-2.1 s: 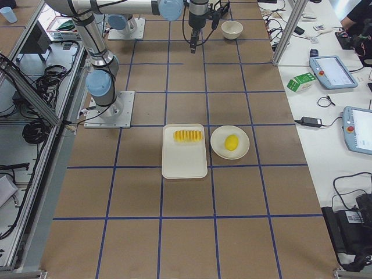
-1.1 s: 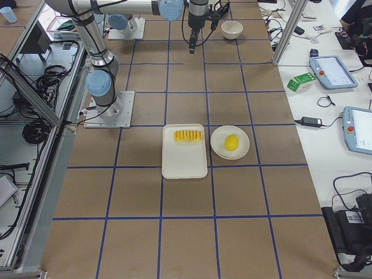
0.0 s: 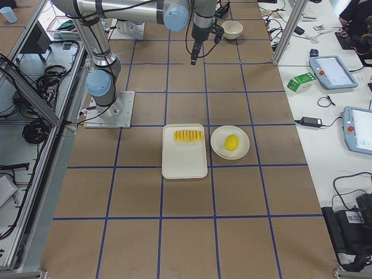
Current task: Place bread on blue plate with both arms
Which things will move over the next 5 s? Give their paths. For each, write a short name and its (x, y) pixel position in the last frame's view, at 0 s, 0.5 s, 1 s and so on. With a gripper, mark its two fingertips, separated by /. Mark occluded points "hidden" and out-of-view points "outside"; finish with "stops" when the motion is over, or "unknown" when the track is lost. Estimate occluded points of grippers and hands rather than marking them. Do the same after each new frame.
yellow ridged bread: (188, 135) (188, 135) (188, 135) (188, 135) (188, 135) (188, 134) (191, 130) (193, 126) (197, 115) (201, 102) (201, 95)
robot's right gripper: (197, 53)/(193, 64) (198, 80)/(196, 92) (194, 106)/(192, 120) (189, 124)/(186, 138) (189, 129)/(186, 143) (191, 128)/(188, 143) (190, 132)/(188, 140) (193, 129)/(193, 131) (202, 111)/(202, 112) (203, 101)/(203, 103) (202, 98)/(202, 100)

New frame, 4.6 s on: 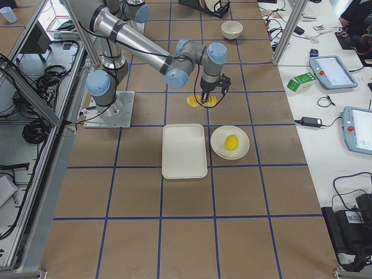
yellow ridged bread: (202, 101) (201, 94) (201, 88) (201, 80) (201, 72) (201, 65) (202, 58) (202, 55) stops
blue plate: hidden hidden (197, 6) (200, 25) (203, 44) (206, 57) stops
robot's left gripper: outside outside (194, 0)/(194, 0) (199, 26)/(199, 26) (199, 40)/(199, 40) (199, 48)/(199, 48) (201, 37)/(205, 39) (198, 4)/(201, 11) outside outside outside
robot's right gripper: (203, 101)/(203, 103) (202, 97)/(202, 99) (202, 88)/(201, 90) (201, 82)/(201, 83) (201, 72)/(200, 74) (202, 65)/(201, 67) (203, 58)/(203, 59) (203, 52)/(202, 53) (202, 53)/(202, 54) (203, 55)/(203, 56) (205, 53)/(205, 57)

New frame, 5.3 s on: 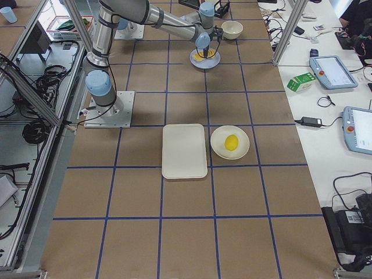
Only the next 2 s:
robot's right gripper: (206, 48)/(206, 57) (209, 45)/(208, 56) (211, 49)/(209, 60) (201, 43)/(198, 54) (196, 41)/(194, 52)

